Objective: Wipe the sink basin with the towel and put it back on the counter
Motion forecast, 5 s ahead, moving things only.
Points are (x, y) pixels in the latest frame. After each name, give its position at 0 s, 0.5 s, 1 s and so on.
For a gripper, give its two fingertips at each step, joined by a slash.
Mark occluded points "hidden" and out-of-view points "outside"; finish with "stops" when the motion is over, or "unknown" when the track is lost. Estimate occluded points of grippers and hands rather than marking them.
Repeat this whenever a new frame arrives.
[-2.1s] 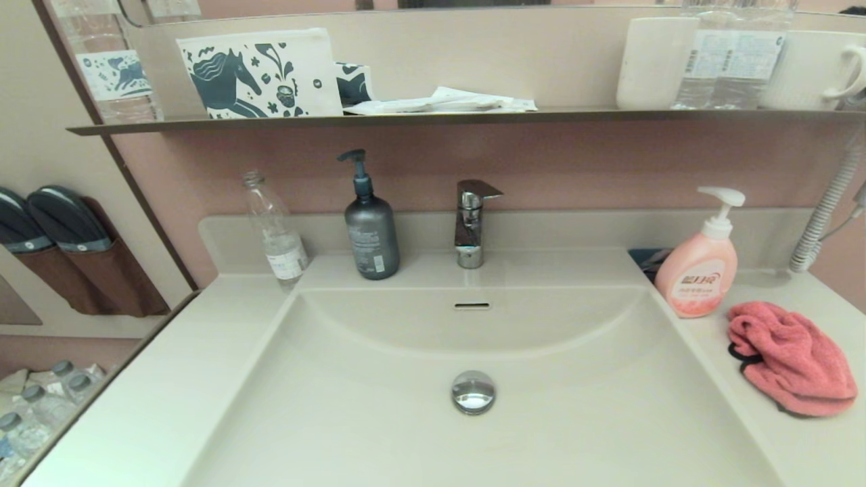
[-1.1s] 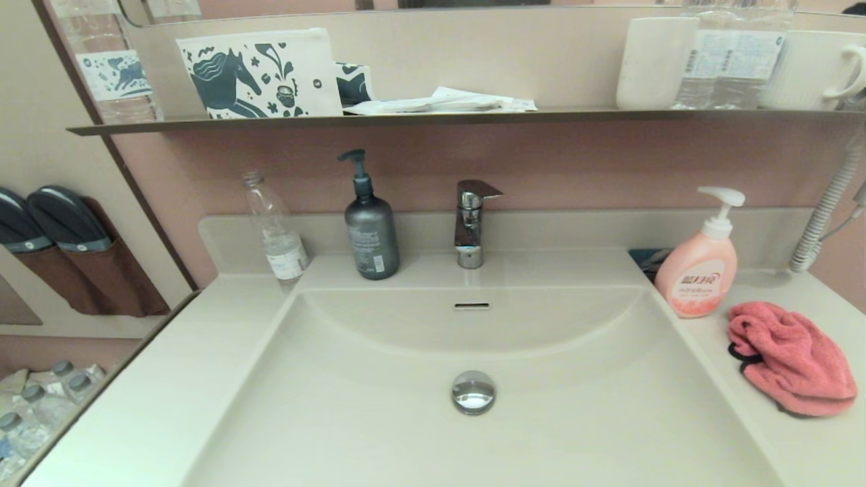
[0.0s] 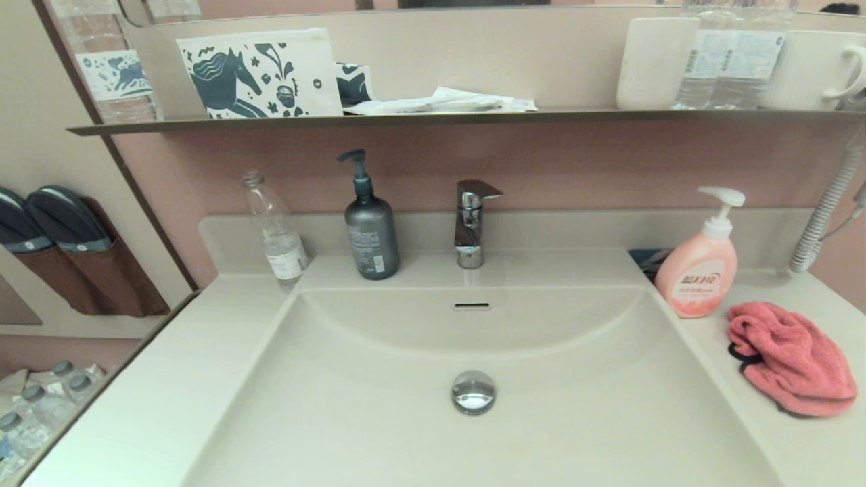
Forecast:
left gripper: outside outside outside outside (108, 370)/(118, 377) (224, 282)/(230, 290) (338, 247)/(342, 254) (417, 226)/(421, 232) (461, 218)/(466, 222) (477, 208)/(483, 212) (492, 199)/(499, 202)

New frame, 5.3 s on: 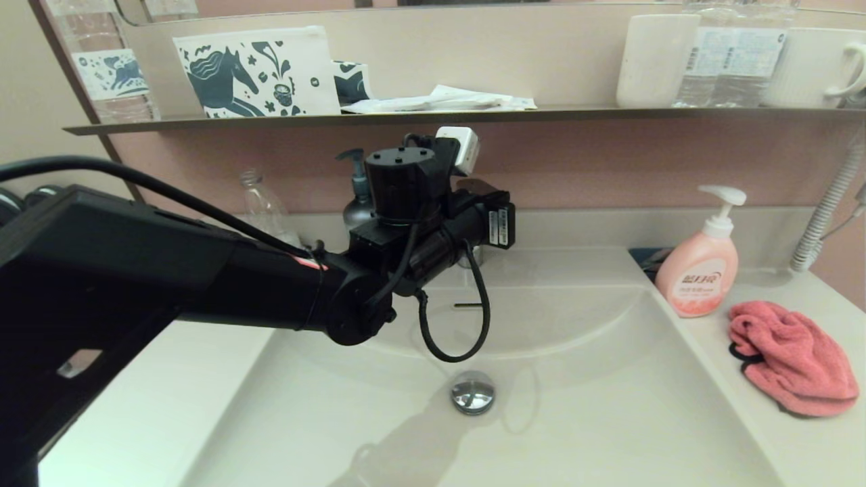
left gripper: (501, 193)/(507, 196) (496, 198)/(503, 201) (491, 203)/(498, 206) (484, 188)/(491, 191) (481, 177)/(488, 179) (479, 172)/(485, 175) (480, 165)/(487, 168) (483, 163)/(490, 165) (485, 175)/(491, 177) (485, 188)/(492, 191) (455, 196)/(463, 200)

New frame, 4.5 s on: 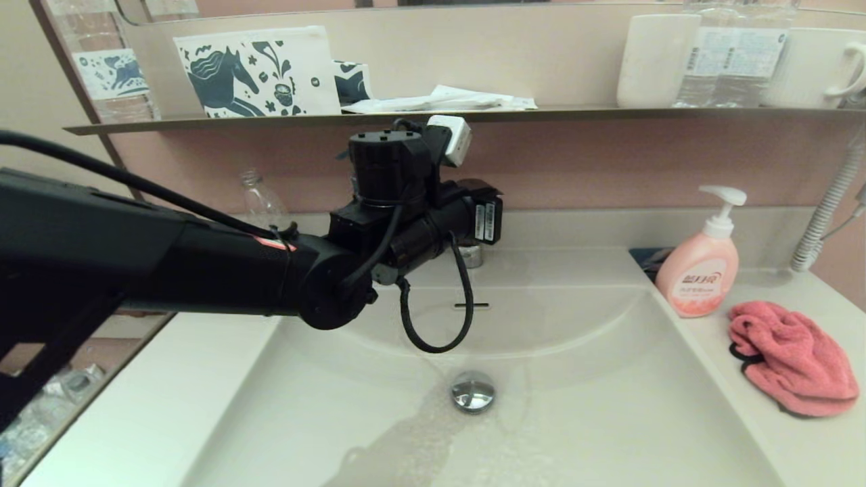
left gripper: (487, 188)/(494, 191) (459, 194)/(467, 197) (388, 227)/(395, 233) (244, 217)/(251, 224) (103, 268)/(113, 274) outside outside outside outside outside outside

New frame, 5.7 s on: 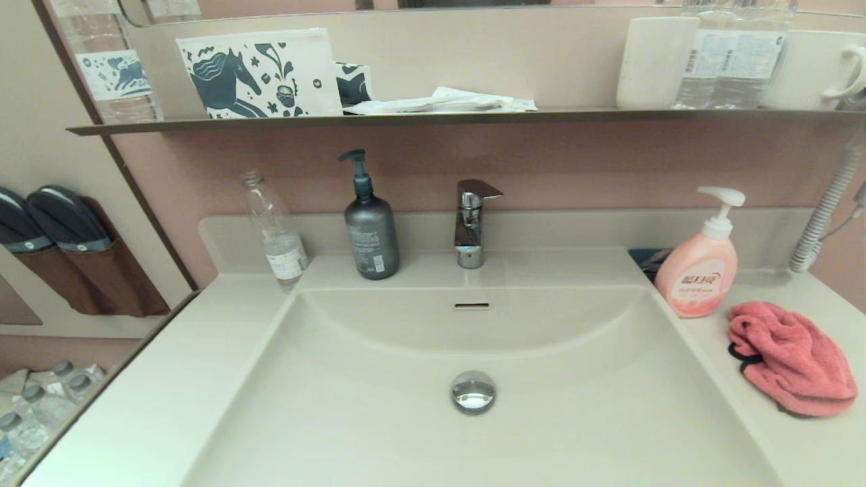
right gripper: outside outside outside outside outside outside (846, 352)/(863, 350) (821, 350)/(861, 344) (791, 348)/(843, 339) (765, 345)/(817, 336) (766, 341)/(800, 334)

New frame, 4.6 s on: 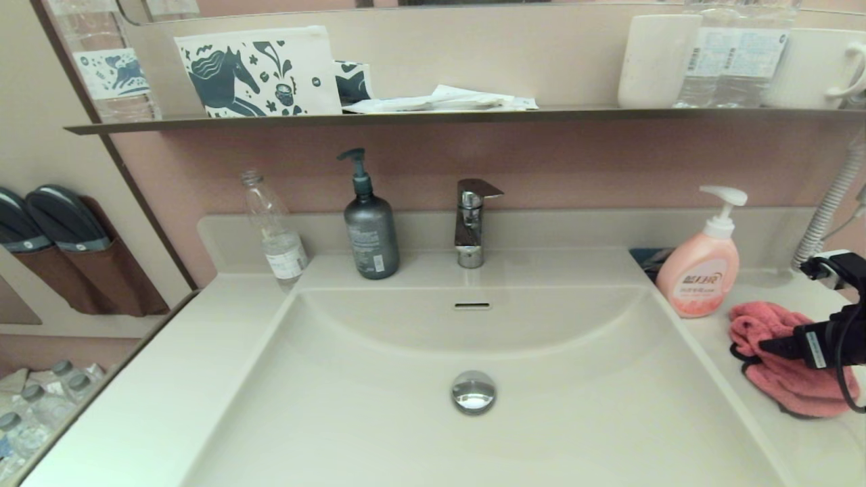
pink towel: (792, 357) (792, 356) (794, 355) (812, 339) (821, 329) (806, 334) (774, 351) (734, 375) (694, 399) (671, 426) (645, 436)
right gripper: (759, 345)/(812, 335) (768, 341)/(797, 334) (781, 335)/(791, 331) (828, 301)/(837, 296) outside (825, 260)/(835, 252) (794, 278)/(803, 270) (735, 312)/(744, 305) (676, 347)/(684, 340) (643, 382)/(652, 378) (641, 410)/(651, 410)

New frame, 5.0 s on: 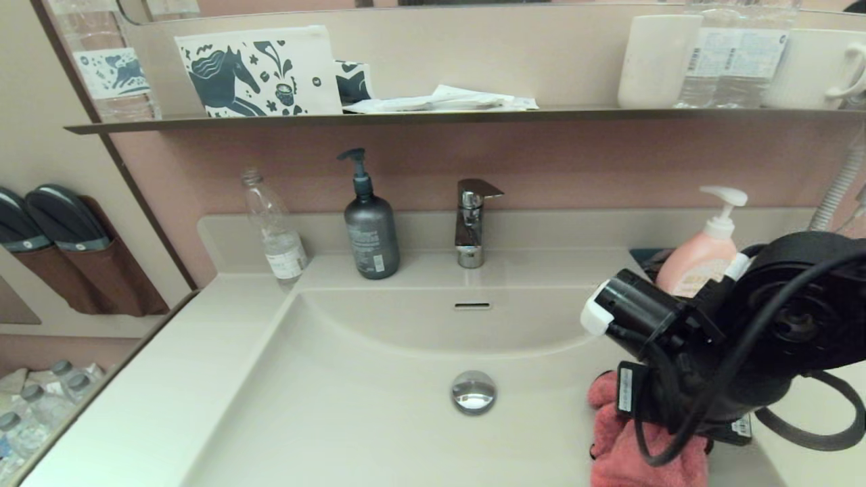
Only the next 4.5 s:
pink towel: (645, 436) (610, 444) (568, 453) (525, 460) (480, 468) (445, 453) (421, 436) (418, 423) (442, 400) (468, 381)
right gripper: (641, 410)/(651, 410) (608, 426)/(617, 428) (570, 442)/(579, 445) (529, 444)/(538, 446) (484, 444)/(494, 446) (443, 422)/(452, 425) (418, 405)/(427, 407) (423, 393)/(432, 396) (457, 374)/(466, 377) (491, 364)/(501, 367)

